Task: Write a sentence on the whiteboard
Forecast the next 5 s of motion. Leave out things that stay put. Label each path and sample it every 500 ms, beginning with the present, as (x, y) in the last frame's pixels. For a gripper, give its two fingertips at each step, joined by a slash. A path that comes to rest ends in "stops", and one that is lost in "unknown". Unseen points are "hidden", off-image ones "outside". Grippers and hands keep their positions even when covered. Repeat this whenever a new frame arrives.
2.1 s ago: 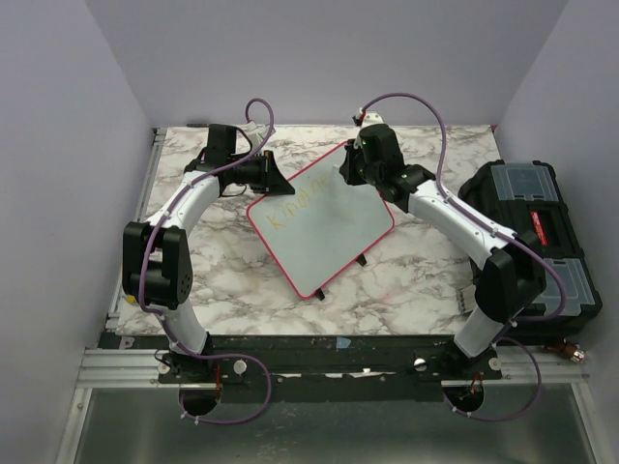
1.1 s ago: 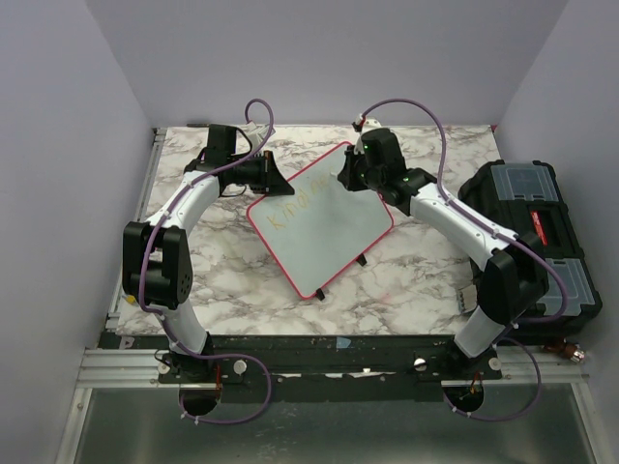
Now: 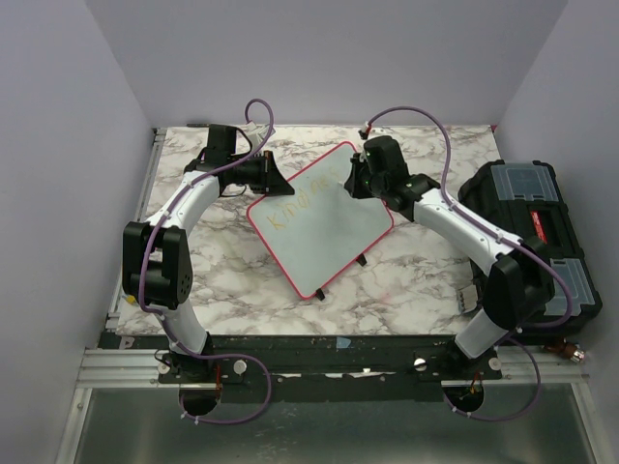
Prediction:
white marker: (348, 188) (345, 174) (353, 165) (353, 168) (352, 169) (351, 167) (350, 168) (348, 172) (350, 177) (354, 178) (354, 180)
robot's right gripper: (346, 186)/(348, 186) (345, 173)/(347, 173) (353, 163)/(354, 163) (352, 165)/(354, 165) (352, 165)/(354, 165) (351, 162)/(353, 162) (350, 164)/(352, 164) (346, 171)/(348, 171) (348, 174)/(350, 174) (352, 175)/(353, 175) (353, 180)/(354, 180)

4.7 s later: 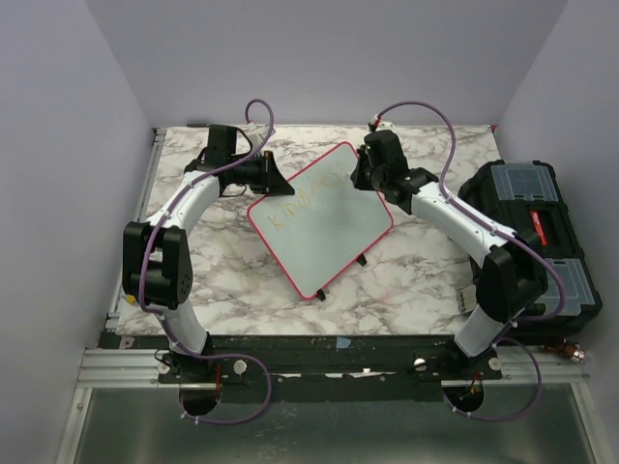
white marker: (355, 179) (353, 181) (352, 189) (351, 199) (339, 223) (327, 242) (320, 253) (311, 255) (302, 255) hidden hidden
robot's right gripper: (353, 177)/(355, 177) (351, 182)/(353, 182) (374, 148)/(376, 149) (357, 193)/(359, 193) (333, 228)/(335, 227) (327, 244)/(329, 244) (318, 253)/(320, 252) (313, 258)/(315, 257) (300, 257)/(302, 256) (294, 251)/(295, 250) (292, 251)/(294, 250)

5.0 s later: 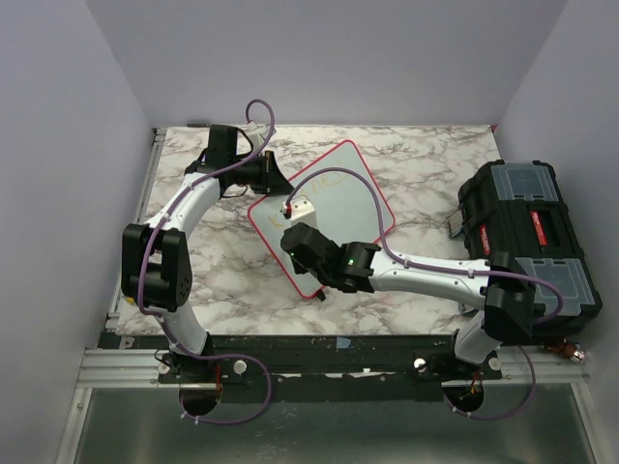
robot's right gripper: (292, 251)/(294, 250) (290, 254)/(292, 253) (292, 262)/(294, 261) (299, 262)/(301, 262) (302, 260)/(304, 259) (291, 243)/(293, 242) (291, 238)/(293, 237) (295, 247)/(297, 246) (300, 259)/(302, 258) (303, 258)/(305, 257) (295, 249)/(297, 248)

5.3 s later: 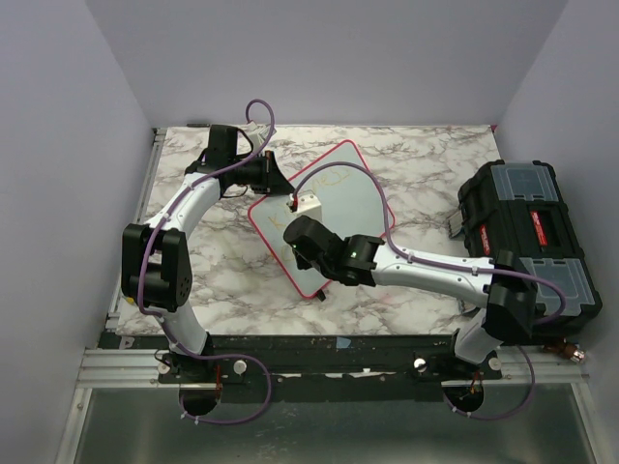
white marker: hidden hidden hidden hidden hidden (311, 249) (315, 241) (317, 238) (316, 236) (313, 236) (309, 237)
robot's right gripper: (296, 248)/(298, 248) (296, 246)/(297, 245) (297, 241)/(298, 240) (300, 245)/(302, 244) (304, 252)/(306, 252) (308, 247)/(310, 246) (313, 238)/(315, 238) (315, 236)/(316, 236) (314, 235)/(316, 234) (310, 235)/(312, 234) (306, 237)/(308, 236)

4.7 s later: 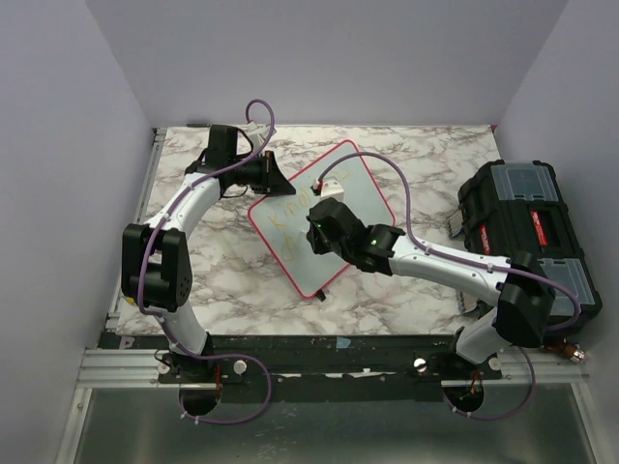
robot's right gripper: (310, 235)/(311, 235) (305, 238)/(307, 238) (305, 244)/(307, 244) (312, 245)/(314, 244) (310, 235)/(312, 234) (309, 234)/(311, 233) (312, 238)/(313, 238) (314, 240)/(316, 240) (322, 230)/(324, 229) (318, 226)/(320, 225) (315, 229)/(317, 228)

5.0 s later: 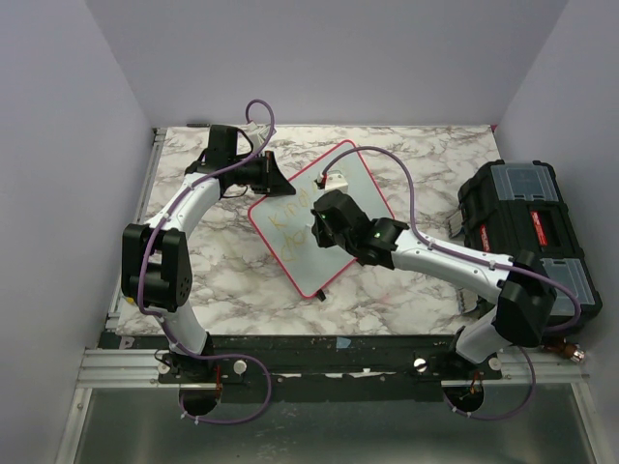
white marker: (316, 230) (319, 235) (321, 239) (317, 235) (317, 231) (320, 230) (326, 232) (333, 224) (328, 219) (324, 220) (324, 223)
robot's right gripper: (315, 229)/(317, 228) (317, 233)/(319, 232) (320, 238)/(321, 238) (317, 235)/(319, 234) (315, 227)/(317, 227) (319, 227)/(321, 227) (325, 233)/(327, 233) (332, 223)/(334, 222) (327, 217)/(328, 217) (322, 219)/(323, 219) (321, 224)/(323, 224)

